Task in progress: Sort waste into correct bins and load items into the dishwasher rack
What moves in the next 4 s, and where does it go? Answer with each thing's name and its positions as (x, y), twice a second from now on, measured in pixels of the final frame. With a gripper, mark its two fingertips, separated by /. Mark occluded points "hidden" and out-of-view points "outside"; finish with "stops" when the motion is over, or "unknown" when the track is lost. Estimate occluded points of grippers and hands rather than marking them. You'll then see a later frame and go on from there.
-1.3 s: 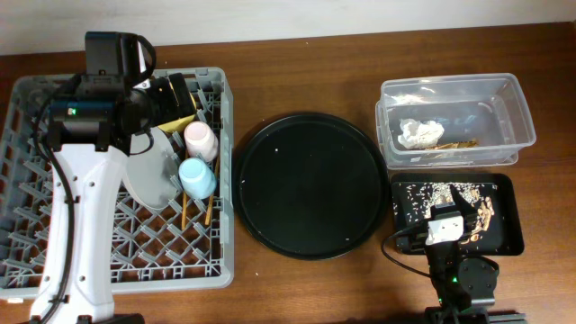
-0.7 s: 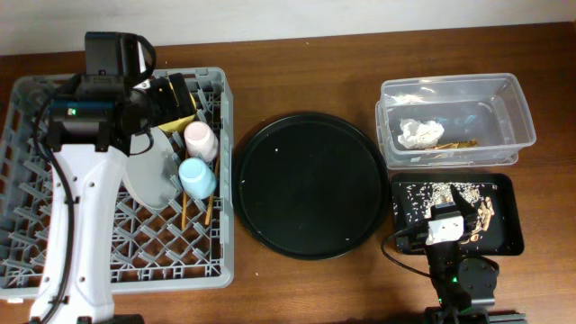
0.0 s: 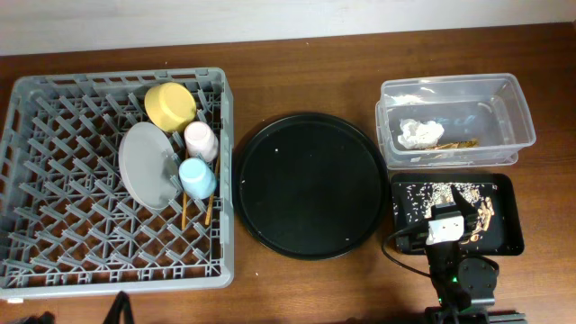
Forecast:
robot's left gripper: (52, 307)/(121, 288) (65, 199)/(118, 187) (108, 202)/(152, 194) (138, 215)/(180, 203) (140, 212)/(189, 208) stops

